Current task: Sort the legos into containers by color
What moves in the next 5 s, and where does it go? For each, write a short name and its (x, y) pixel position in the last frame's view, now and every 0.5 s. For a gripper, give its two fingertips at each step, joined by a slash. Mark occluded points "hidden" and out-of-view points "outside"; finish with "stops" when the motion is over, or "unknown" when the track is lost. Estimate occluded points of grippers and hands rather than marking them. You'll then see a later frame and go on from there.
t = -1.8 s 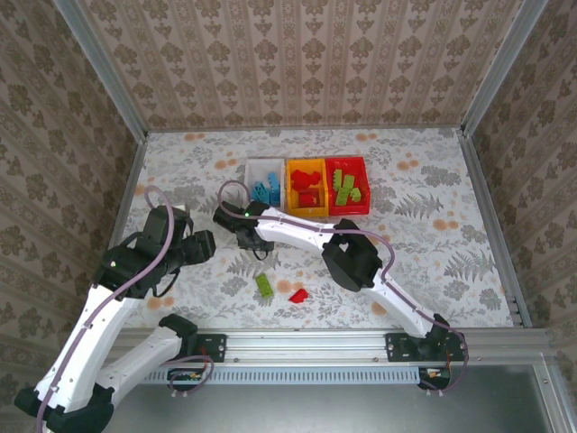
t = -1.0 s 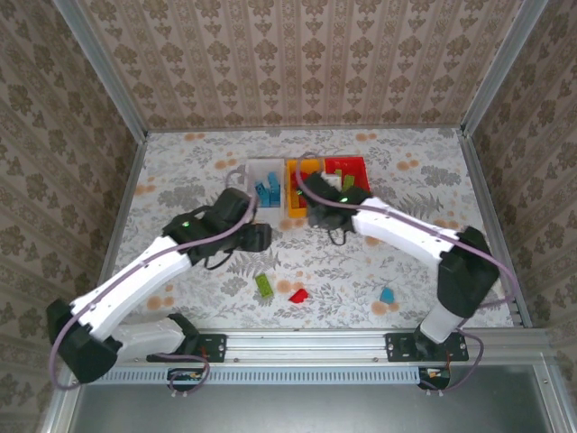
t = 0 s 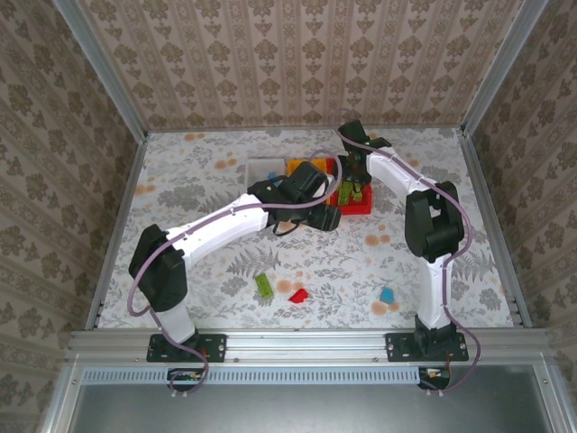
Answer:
blue lego brick: (387, 295) (387, 295) (387, 295) (387, 295) (360, 258) (333, 222) (283, 192) (263, 184) stops
robot's left gripper: (315, 213)/(334, 220) (354, 265)/(365, 284) (377, 283)/(381, 310) (386, 284)/(387, 308) (388, 290)/(389, 302) (355, 244)/(360, 254) (269, 187)/(278, 190) (259, 167)/(268, 168) (250, 171)/(269, 174) (248, 169)/(270, 170) (196, 262)/(219, 257)
robot's right gripper: (340, 175)/(357, 177) (381, 185)/(403, 191) (406, 223)/(431, 232) (408, 229)/(434, 238) (406, 229)/(431, 239) (397, 215)/(419, 222) (327, 227)/(346, 223) (305, 208)/(324, 205) (299, 201)/(319, 200) (285, 247)/(304, 235) (262, 298)/(281, 281)

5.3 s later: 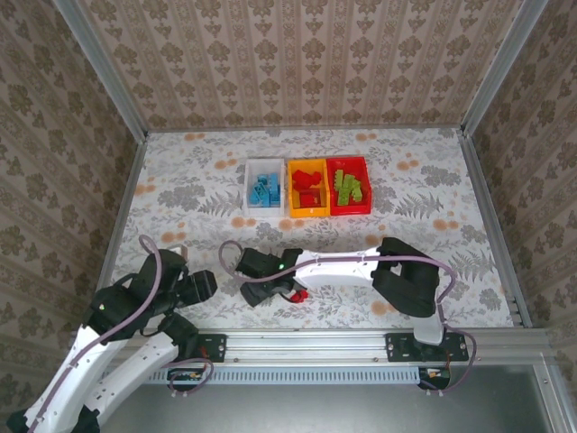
robot's left gripper: (189, 287)/(211, 280) (193, 288)/(214, 282) (233, 246)/(254, 244) (292, 203)/(313, 207) (300, 226)/(320, 237) (289, 283)/(304, 306) (295, 290)/(304, 303) (297, 292)/(304, 302) (297, 293)/(302, 300) (289, 214)/(296, 217) (306, 181)/(313, 181)
robot's right gripper: (251, 293)/(272, 278) (262, 289)/(272, 283) (310, 215)/(320, 213) (341, 188)/(350, 188) (339, 182)/(358, 184) (333, 238)/(356, 235) (340, 256)/(360, 255) (344, 267)/(363, 268) (344, 268)/(361, 270) (334, 237)/(349, 238) (330, 197)/(346, 200)

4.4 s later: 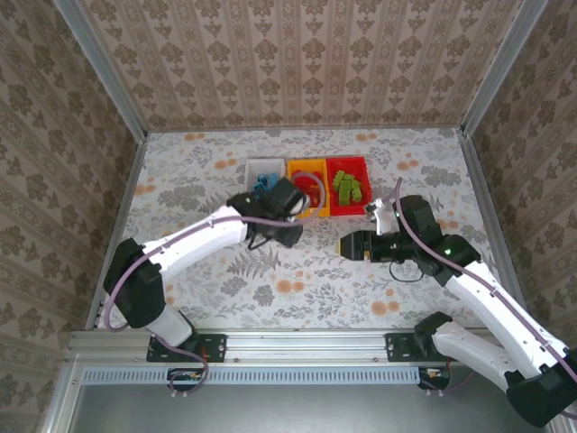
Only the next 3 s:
robot's left gripper: (288, 232)/(295, 235) (303, 181)/(310, 182) (307, 177)/(321, 177) (261, 177)/(291, 171) (168, 231)/(203, 223) (174, 218)/(205, 217) (172, 213)/(203, 211)
robot's right gripper: (337, 247)/(352, 248) (329, 201)/(345, 203) (330, 196)/(346, 200) (343, 203)/(373, 206) (396, 215)/(432, 220) (395, 209)/(428, 212) (395, 202)/(426, 206)

